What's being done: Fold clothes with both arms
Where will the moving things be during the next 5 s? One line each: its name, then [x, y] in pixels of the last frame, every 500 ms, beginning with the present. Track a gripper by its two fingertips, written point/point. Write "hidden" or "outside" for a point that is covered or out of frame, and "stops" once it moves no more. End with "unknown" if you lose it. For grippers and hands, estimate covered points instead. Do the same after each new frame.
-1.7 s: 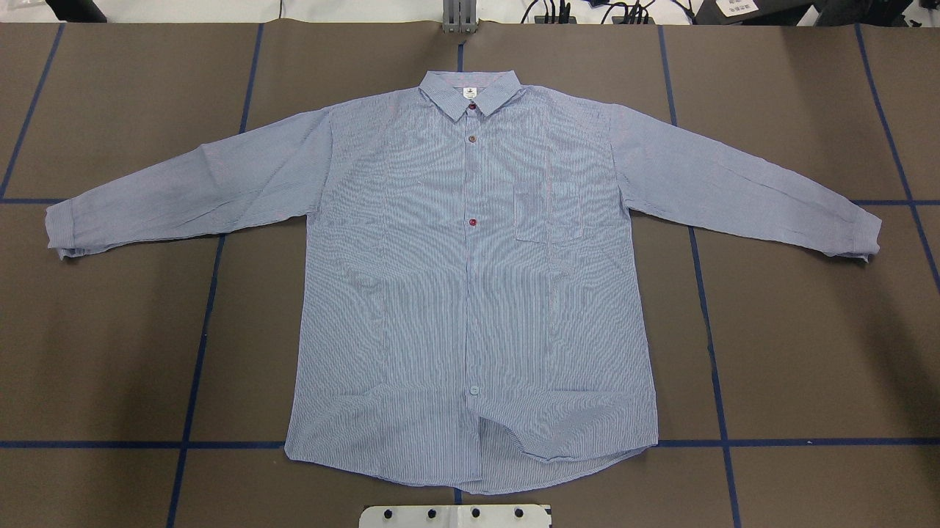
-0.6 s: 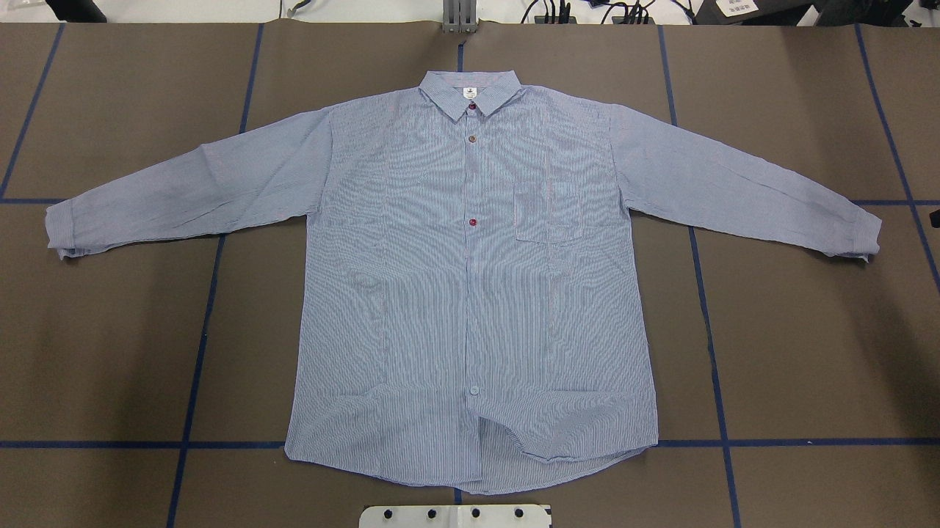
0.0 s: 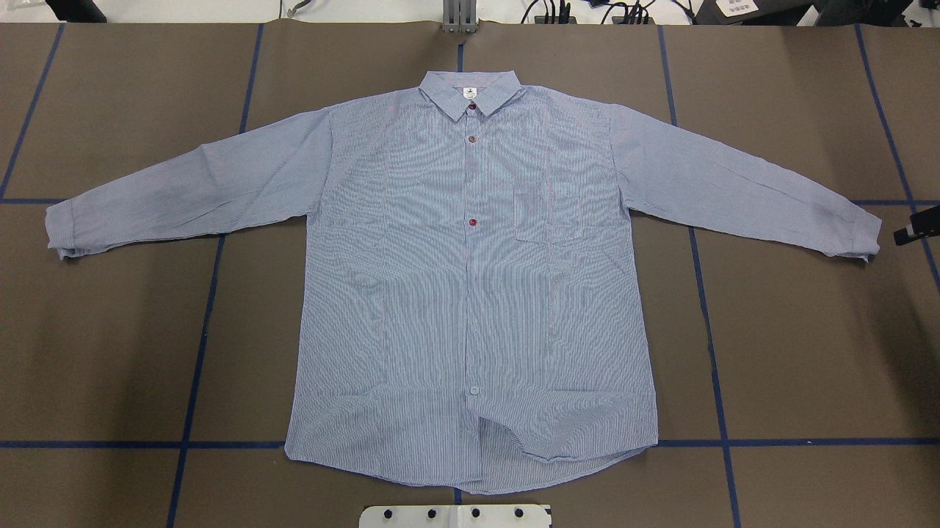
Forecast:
robot's right gripper: [899, 240]/outside [876, 250]/[922, 260] [856, 244]/[902, 253] [846, 242]/[892, 252] [847, 244]/[890, 259] [851, 249]/[895, 266] [849, 247]/[891, 264] [850, 247]/[887, 263] [859, 252]/[869, 255] [858, 246]/[859, 246] [797, 181]/[798, 182]

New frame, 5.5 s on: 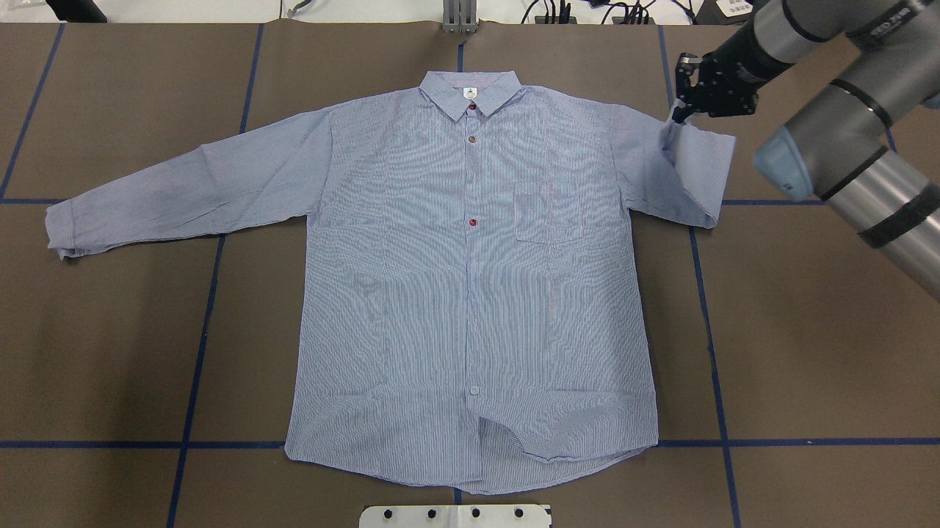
robot's left gripper: outside outside outside outside outside outside outside outside/[27, 173] [4, 195]/[45, 190] [34, 208]/[70, 205] [42, 216]/[75, 212]
robot's right gripper: [673, 119]/[674, 119] [518, 141]/[519, 142] [430, 135]/[430, 135] [402, 129]/[403, 129] [372, 121]/[391, 134] [348, 104]/[396, 142] [391, 106]/[436, 145] [479, 105]/[522, 144] [531, 123]/[575, 159] [549, 127]/[593, 164] [558, 130]/[601, 168]

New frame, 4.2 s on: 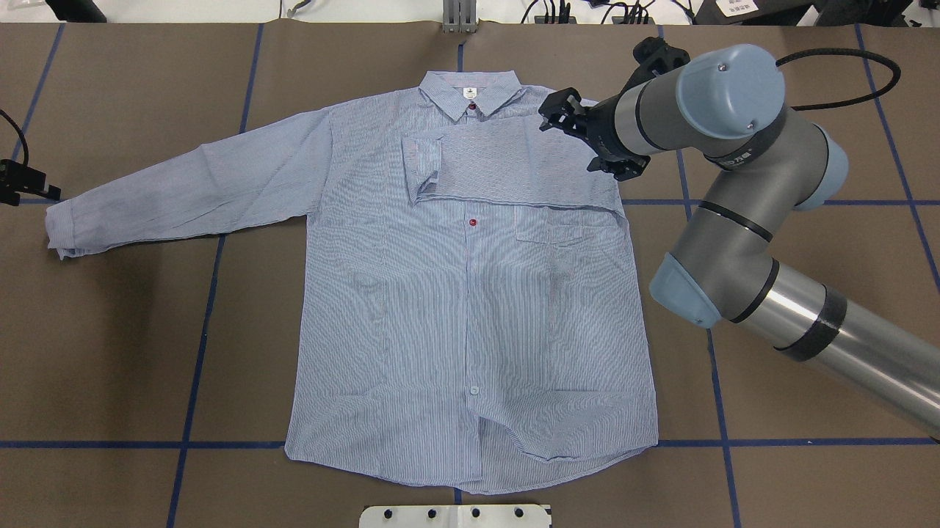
blue striped shirt: [436, 274] [436, 274] [436, 274] [436, 274] [440, 275] [450, 276] [460, 281] [469, 287] stops
robot's left gripper: [17, 201]/[56, 197] [41, 212]/[75, 209] [44, 218]/[73, 215] [57, 218]/[65, 218] [89, 190]/[90, 190] [178, 122]/[178, 122] [334, 104]/[334, 104] [460, 119]/[460, 118] [522, 125]/[522, 125] [532, 132]/[532, 132] [551, 142]/[558, 128]
robot's right gripper: [545, 127]/[589, 164] [553, 128]/[596, 166] [560, 132]/[603, 169] [559, 132]/[602, 169] [573, 128]/[617, 166] [633, 126]/[678, 159] [688, 124]/[735, 152] [721, 129]/[770, 154] [729, 135]/[778, 160] stops

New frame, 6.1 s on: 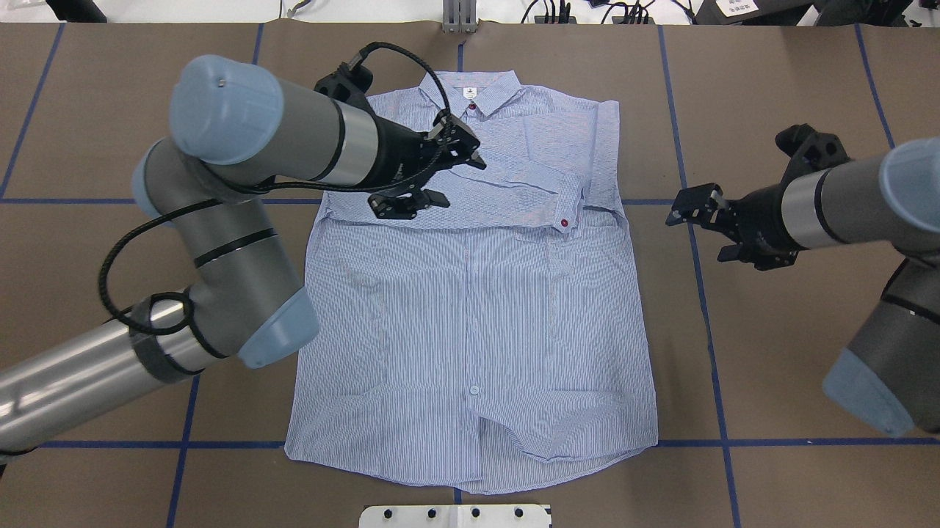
robot's left gripper: [448, 199]/[480, 164] [365, 199]/[403, 169] [343, 185]/[382, 153] [343, 185]/[382, 153] [345, 192]/[384, 161] [344, 196]/[383, 166] [288, 283]/[327, 259] [252, 395]/[286, 377] [264, 440]/[297, 422] [278, 449]/[310, 432] [281, 451]/[311, 436]
robot's right gripper: [671, 220]/[718, 253] [645, 323]/[695, 356] [621, 394]/[669, 428] [621, 417]/[663, 446] [627, 422]/[654, 441] [641, 434]/[642, 434] stops

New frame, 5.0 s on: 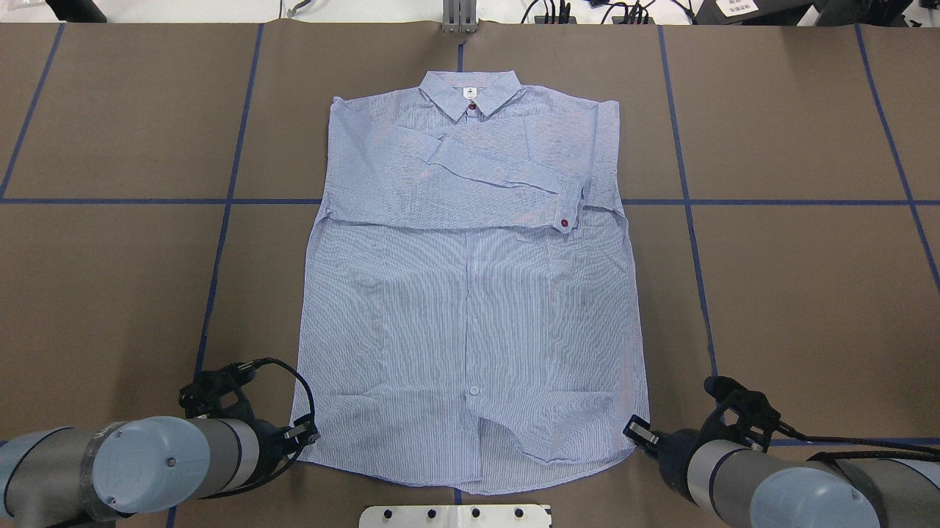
blue striped shirt: [472, 289] [472, 289] [472, 289] [472, 297] [473, 317] [471, 279] [466, 227] [470, 212] [472, 203] [470, 197] [468, 193]
robot's left gripper: [281, 451]/[311, 435] [287, 449]/[304, 440] [296, 444]/[296, 443] [293, 449]/[294, 448] [289, 462]/[290, 461] [284, 367]/[285, 366] [277, 249]/[278, 248] [280, 182]/[280, 182] [293, 141]/[294, 141] [314, 117]/[315, 116] [311, 116]/[312, 115]
robot's right gripper: [636, 435]/[637, 436] [636, 435]/[637, 436] [634, 435]/[635, 436] [645, 436]/[646, 437] [671, 432]/[672, 433] [660, 360]/[661, 361] [647, 251]/[648, 251] [666, 176]/[667, 177] [651, 140]/[652, 141] [638, 127]/[639, 128] [627, 125]/[628, 126]

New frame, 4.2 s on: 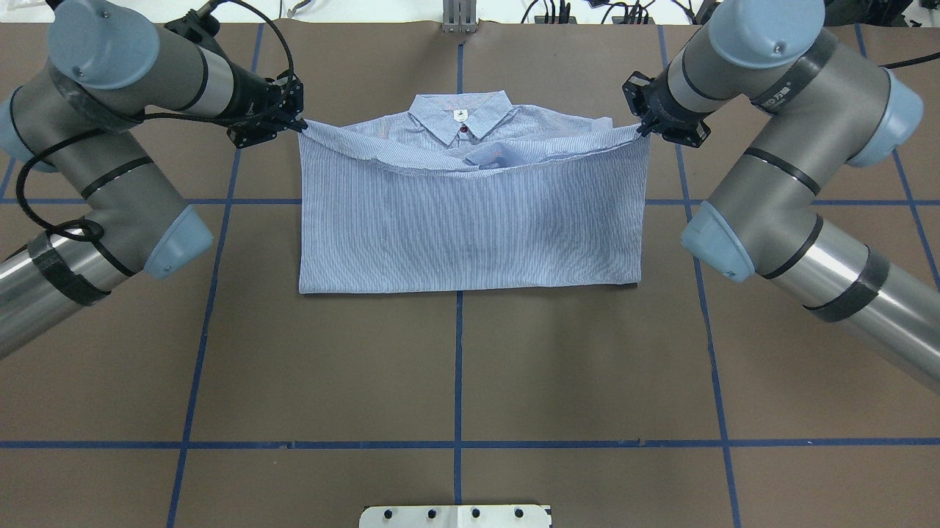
blue striped shirt: [472, 199] [469, 195] [464, 190] [460, 186] [460, 186] [460, 186] [460, 186] [460, 186] [460, 186] [460, 186] [492, 220]
robot's left gripper: [302, 125]/[303, 125] [317, 116]/[317, 115] [305, 112]/[306, 112] [291, 109]/[315, 85] [274, 97]/[310, 62] [255, 109]/[292, 78] [247, 113]/[285, 82] [244, 116]/[281, 85] [241, 121]/[278, 90] [241, 121]/[278, 90] [246, 116]/[284, 85]
robot's right gripper: [643, 130]/[644, 130] [633, 126]/[634, 127] [618, 122]/[619, 123] [603, 91]/[637, 113] [607, 109]/[650, 138] [615, 200]/[659, 232] [603, 240]/[644, 272] [602, 247]/[636, 273] [605, 252]/[627, 269] [615, 261]/[616, 261] [644, 309]/[645, 310]

